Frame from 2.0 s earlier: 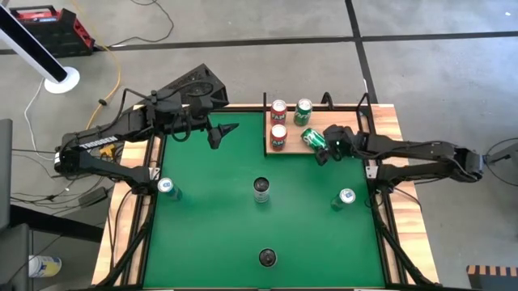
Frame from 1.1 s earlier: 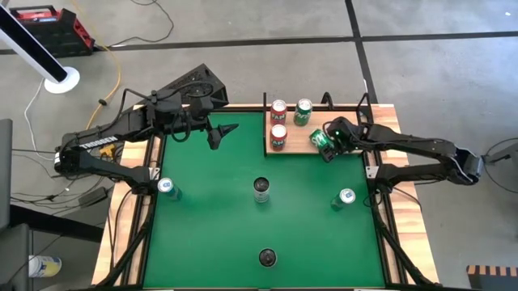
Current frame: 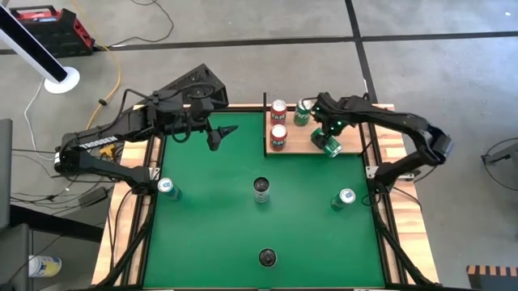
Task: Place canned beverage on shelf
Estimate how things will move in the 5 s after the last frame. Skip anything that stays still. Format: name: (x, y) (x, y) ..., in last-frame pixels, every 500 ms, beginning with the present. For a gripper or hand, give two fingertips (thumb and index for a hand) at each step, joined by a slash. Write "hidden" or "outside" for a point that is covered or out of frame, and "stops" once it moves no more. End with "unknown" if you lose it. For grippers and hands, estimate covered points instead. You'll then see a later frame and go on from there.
green soda can: (326, 143) (327, 143) (325, 139) (308, 129) (307, 131) (301, 132) stops
robot's left gripper: (229, 105)/(238, 125) (228, 106)/(237, 126) (228, 106)/(237, 126) (227, 106)/(237, 126) (228, 103)/(238, 122) (225, 98)/(237, 115) (224, 98)/(237, 115) (224, 98)/(237, 115) (225, 98)/(237, 116) (230, 109)/(238, 129) (230, 110)/(238, 130)
robot's right gripper: (318, 142)/(331, 130) (314, 143)/(325, 132) (311, 137)/(321, 127) (299, 126)/(310, 117) (300, 127)/(312, 119) (294, 129)/(306, 121) (292, 130)/(306, 120) (295, 128)/(310, 117) (297, 130)/(310, 116) (299, 133)/(303, 116) (300, 139)/(300, 122)

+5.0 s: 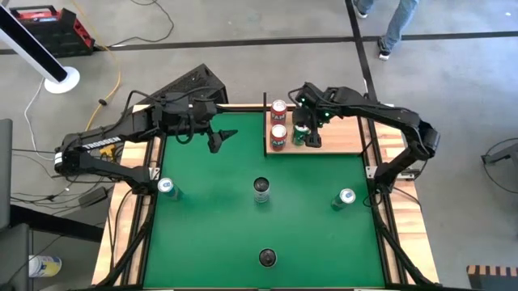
robot's right gripper: (300, 139)/(300, 122) (302, 134)/(301, 117) (302, 135)/(302, 119) (304, 135)/(305, 122) (306, 136)/(312, 124) (306, 135)/(313, 124) (306, 135)/(313, 124) (303, 132)/(313, 119) (302, 131)/(311, 117) (315, 117)/(321, 109) (318, 123)/(318, 122)

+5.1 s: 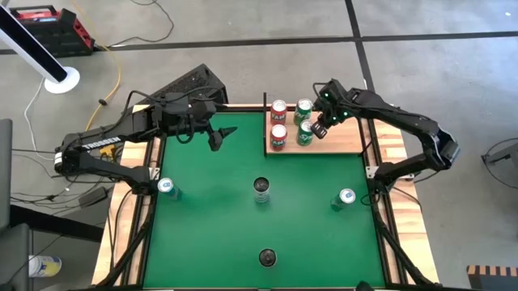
robot's left gripper: (228, 107)/(237, 126) (228, 107)/(237, 126) (228, 107)/(237, 126) (228, 107)/(237, 126) (227, 108)/(237, 127) (227, 108)/(237, 128) (227, 108)/(237, 127) (227, 108)/(237, 127) (218, 129)/(226, 147) (177, 165)/(184, 184) (166, 175)/(172, 195)
robot's right gripper: (317, 122)/(317, 122) (314, 126)/(314, 126) (319, 123)/(319, 123) (291, 136)/(291, 136) (278, 149)/(278, 149) (278, 141)/(278, 140) (279, 137)/(279, 136) (281, 134)/(281, 133) (294, 143)/(294, 143) (293, 151)/(293, 151) (292, 151)/(292, 150)

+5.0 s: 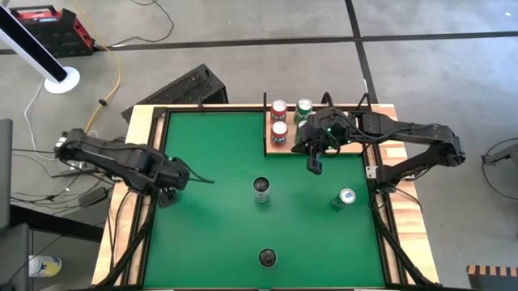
light blue soda can: hidden hidden hidden (185, 192) (211, 183) (255, 170) (280, 162) (276, 162) (271, 164) (268, 166) (266, 167)
robot's left gripper: (166, 175)/(172, 195) (164, 175)/(171, 194) (166, 182)/(172, 198) (170, 186)/(174, 197) (199, 157)/(204, 168) (261, 140)/(264, 153) (275, 153)/(277, 165) (271, 149)/(273, 162) (267, 153)/(269, 165) stops
robot's right gripper: (292, 151)/(292, 150) (292, 151)/(292, 150) (292, 151)/(292, 150) (292, 151)/(292, 150) (300, 150)/(300, 150) (322, 139)/(322, 139) stops

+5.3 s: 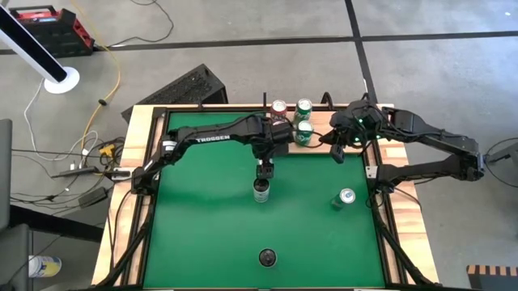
robot's left gripper: (268, 154)/(269, 169) (260, 133)/(263, 150) (231, 129)/(237, 144) (219, 129)/(226, 142) stops
robot's right gripper: (319, 140)/(319, 140) (298, 140)/(298, 137) (274, 162)/(275, 152) (266, 163)/(266, 151) (265, 163)/(264, 150) (266, 166)/(266, 154) (266, 165)/(265, 151) (266, 165)/(265, 152) (260, 161)/(259, 148) (259, 166)/(258, 152) (260, 167)/(259, 153)

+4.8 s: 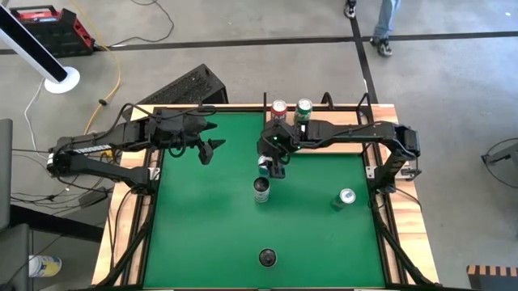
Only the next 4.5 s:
light blue soda can: (265, 167) (265, 167) (265, 167) (265, 167) (266, 167) (266, 167) (275, 158) (316, 130) (330, 109) (329, 108)
human hand: outside outside (438, 66)/(431, 67) (428, 90)/(420, 92) outside outside outside outside outside outside
robot's right gripper: (259, 166)/(259, 152) (260, 167)/(260, 149) (266, 170)/(265, 151) (264, 171)/(263, 152) (263, 173)/(263, 155) (262, 169)/(263, 155) (271, 160)/(271, 147) (313, 132)/(316, 119) (327, 108)/(333, 97) (324, 106)/(330, 97)

